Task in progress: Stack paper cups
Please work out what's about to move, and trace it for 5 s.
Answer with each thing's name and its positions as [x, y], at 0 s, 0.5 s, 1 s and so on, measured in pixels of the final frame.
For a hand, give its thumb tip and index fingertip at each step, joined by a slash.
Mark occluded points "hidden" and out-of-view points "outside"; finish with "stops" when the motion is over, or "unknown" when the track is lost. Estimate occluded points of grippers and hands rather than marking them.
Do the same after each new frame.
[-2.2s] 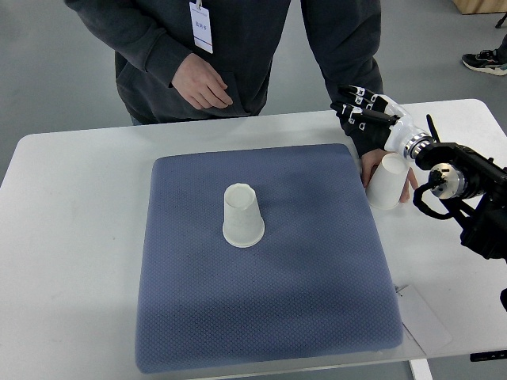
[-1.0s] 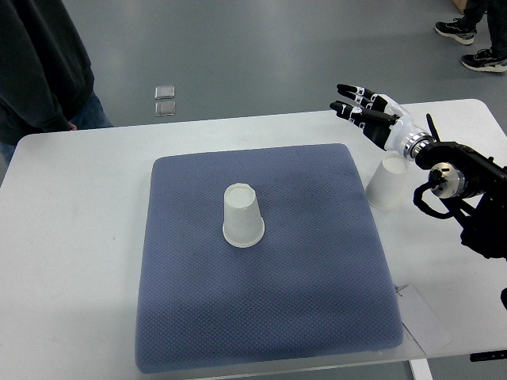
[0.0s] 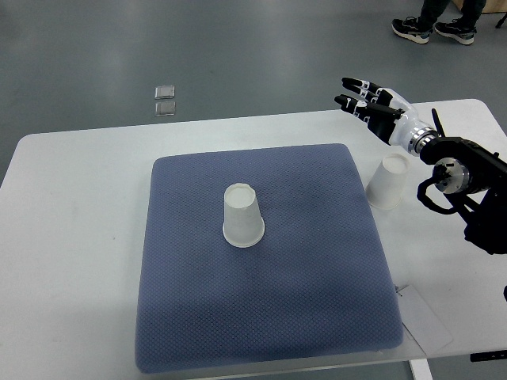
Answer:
white paper cup: [387, 182] [387, 182] [387, 182] [387, 182] [387, 182] [387, 182] [387, 182] [387, 182] [388, 183] [388, 176] [369, 130]
five-fingered robot hand: [355, 109]/[342, 80] [381, 102]/[372, 73] [396, 125]/[388, 94] [396, 168]/[377, 139] [396, 177]/[378, 149] [395, 181]/[378, 154] [393, 186]/[376, 159] [391, 191]/[375, 164] [386, 189]/[373, 167] [383, 178]/[372, 161] [367, 133]/[355, 116]

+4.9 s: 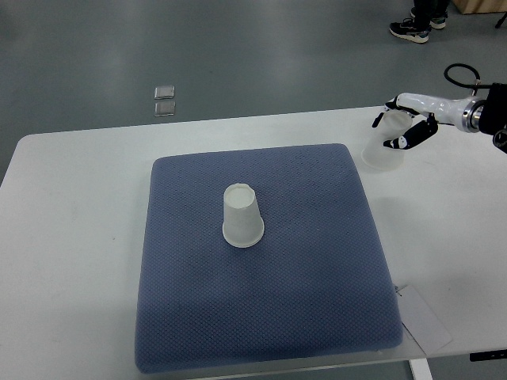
white paper cup: [387, 141] [297, 82] [250, 128] [234, 155] [235, 166] [238, 174] [240, 183] [241, 195] [242, 209] stops
five-fingered robot hand: [384, 144]/[373, 127] [297, 89]/[277, 69] [250, 133]/[226, 116] [234, 160]/[210, 144] [239, 172]/[212, 155] [247, 182]/[216, 163] [254, 192]/[220, 170] [263, 178]/[230, 153] [272, 159]/[240, 130] [306, 117]/[290, 83] [364, 106]/[371, 81]

